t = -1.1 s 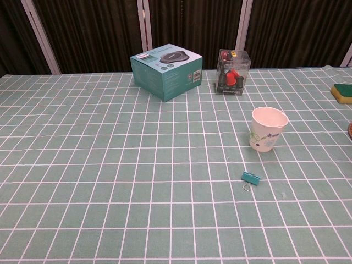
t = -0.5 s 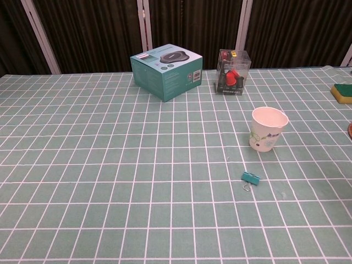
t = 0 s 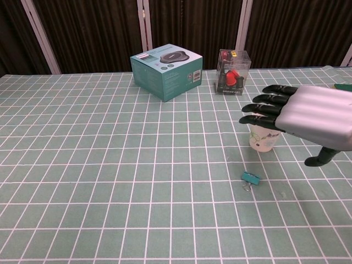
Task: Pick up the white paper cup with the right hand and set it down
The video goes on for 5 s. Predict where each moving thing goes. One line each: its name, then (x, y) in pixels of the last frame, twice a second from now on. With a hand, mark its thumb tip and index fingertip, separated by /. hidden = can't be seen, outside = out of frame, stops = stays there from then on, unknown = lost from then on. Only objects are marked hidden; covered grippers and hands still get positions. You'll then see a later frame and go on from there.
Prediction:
white floral paper cup: (267, 129) (267, 129) (269, 129) (273, 130) (274, 130) (266, 127) (264, 136) (258, 129) (256, 127) (256, 127) (254, 124)
silver five-fingered robot hand: (306, 162)/(240, 121) (292, 150)/(234, 130) (286, 143)/(239, 132) (283, 143)/(243, 131) (279, 141)/(242, 124) (270, 141)/(241, 111) (271, 153)/(239, 122) (278, 156)/(231, 119) (274, 147)/(221, 123) (266, 136)/(224, 120) (261, 134)/(227, 119)

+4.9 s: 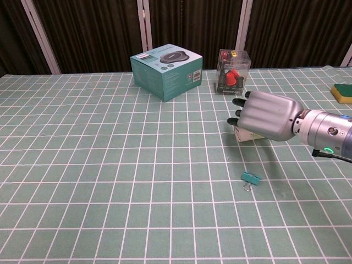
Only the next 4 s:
white floral paper cup: (256, 126) (248, 120) (242, 125) (235, 144) (233, 148) (239, 156) (246, 166) (250, 166) (251, 166)
silver five-fingered robot hand: (263, 135)/(228, 121) (253, 131)/(224, 109) (245, 136)/(223, 102) (238, 155)/(218, 119) (235, 160)/(216, 124) (243, 169)/(222, 132) (260, 181)/(231, 134) (279, 173)/(247, 112) outside

